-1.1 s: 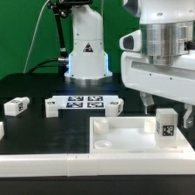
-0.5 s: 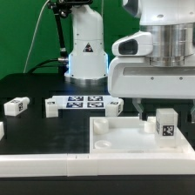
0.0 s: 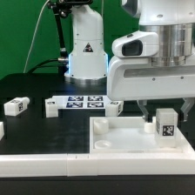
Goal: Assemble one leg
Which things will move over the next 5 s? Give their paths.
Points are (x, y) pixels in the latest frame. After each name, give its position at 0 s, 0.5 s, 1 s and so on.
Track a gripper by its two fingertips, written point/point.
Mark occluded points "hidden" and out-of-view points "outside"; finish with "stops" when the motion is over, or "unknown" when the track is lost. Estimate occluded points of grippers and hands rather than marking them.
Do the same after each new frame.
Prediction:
white square tabletop: (137, 138) (137, 138) (137, 138) (137, 138) (137, 138) (137, 138) (136, 138) (131, 137) (126, 136) (121, 136) (119, 136)
white table leg with tags: (166, 128) (165, 128) (166, 128) (166, 128) (166, 128) (166, 128) (165, 128) (160, 128) (155, 128) (150, 128) (147, 128)
gripper: (152, 121)/(177, 120) (157, 120)/(174, 121) (159, 119)/(173, 122) (164, 118)/(170, 123) (159, 116)/(174, 126) (152, 117)/(184, 124) (148, 120)/(185, 121) (154, 121)/(176, 121) (154, 120)/(171, 122) (141, 119)/(155, 123) (133, 118)/(162, 126)

